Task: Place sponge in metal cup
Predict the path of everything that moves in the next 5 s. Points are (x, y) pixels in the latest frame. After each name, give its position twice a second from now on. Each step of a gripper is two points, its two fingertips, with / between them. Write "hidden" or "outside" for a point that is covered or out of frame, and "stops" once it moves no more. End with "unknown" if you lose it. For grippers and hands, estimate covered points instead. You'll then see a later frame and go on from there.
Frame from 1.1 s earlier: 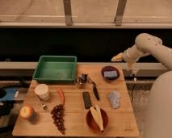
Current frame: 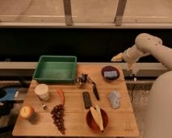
blue sponge: (110, 74) (110, 74) (110, 74) (110, 74) (110, 74) (110, 74) (111, 74) (110, 74) (108, 72) (104, 71) (104, 70)
purple bowl: (110, 73) (110, 73) (110, 73) (110, 73) (110, 73) (110, 73) (111, 73) (110, 73) (108, 72) (105, 71) (104, 71)
robot's right gripper: (114, 61)/(128, 69) (114, 61)/(128, 69) (110, 63)/(124, 71) (106, 64)/(120, 71) (105, 64)/(118, 71) (106, 65)/(119, 72) (107, 66)/(119, 74) (106, 68)/(119, 75) (107, 70)/(115, 74) (110, 72)/(111, 72) (110, 71)/(111, 72)

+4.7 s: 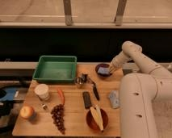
blue sponge: (104, 71) (104, 70) (104, 67) (101, 67) (98, 68) (95, 70) (90, 72) (82, 77) (78, 78) stops
robot's right gripper: (110, 72)/(111, 72) (111, 71)/(111, 71) (111, 68)/(112, 68) (112, 66)/(113, 66) (109, 66)/(109, 67) (104, 70)/(105, 70) (99, 71)/(100, 72) (91, 76)/(92, 76) (85, 77)/(86, 77) (85, 76)/(85, 76) (86, 76)/(87, 76)

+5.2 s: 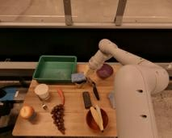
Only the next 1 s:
robot's right gripper: (85, 76)/(88, 77) (83, 75)/(93, 78) (85, 74)/(95, 77)

